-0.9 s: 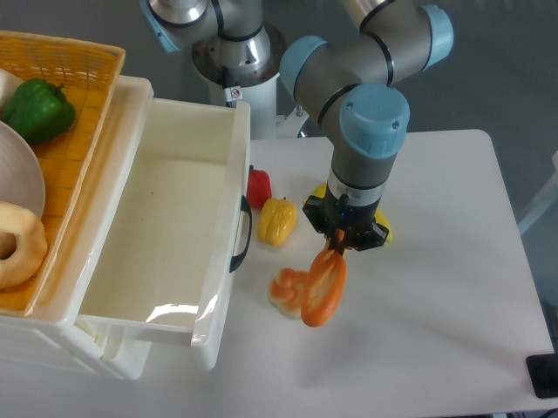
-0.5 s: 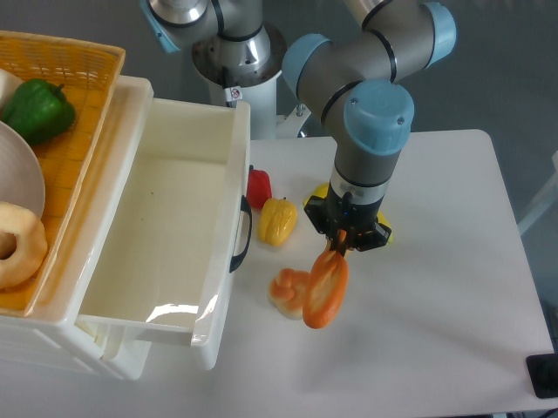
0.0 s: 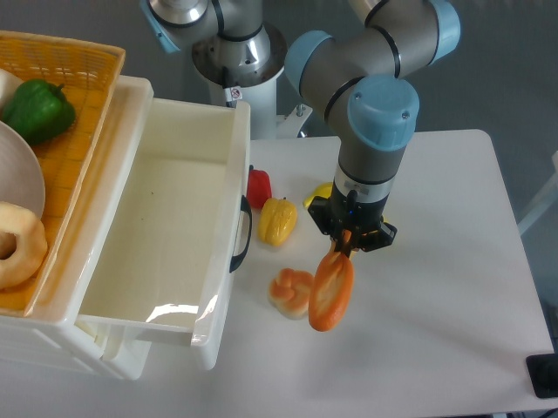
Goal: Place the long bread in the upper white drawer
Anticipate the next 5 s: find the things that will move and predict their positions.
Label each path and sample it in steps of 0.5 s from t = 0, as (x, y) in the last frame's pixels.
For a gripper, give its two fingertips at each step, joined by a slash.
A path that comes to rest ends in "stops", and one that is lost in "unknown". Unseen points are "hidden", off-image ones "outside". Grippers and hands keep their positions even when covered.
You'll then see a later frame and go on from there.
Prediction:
long bread: (341, 263) (342, 262) (346, 235) (332, 205) (289, 193) (247, 184) (220, 179) (199, 182) (189, 186) (189, 203) (193, 223)
gripper: (350, 254)/(346, 253) (349, 254)/(345, 252) (355, 231)/(351, 230) (337, 196)/(333, 195) (294, 185)/(289, 184) (253, 176)/(248, 174) (224, 172)/(219, 171) (205, 175)/(198, 173) (203, 178)/(185, 172) (207, 179)/(169, 166) (207, 179)/(163, 164)

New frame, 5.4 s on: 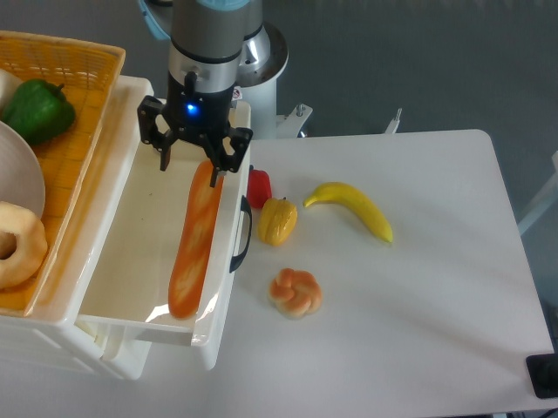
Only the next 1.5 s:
gripper: (211, 182)/(166, 166) (267, 188)/(218, 174) (327, 199)/(269, 185) (358, 220)/(303, 206)

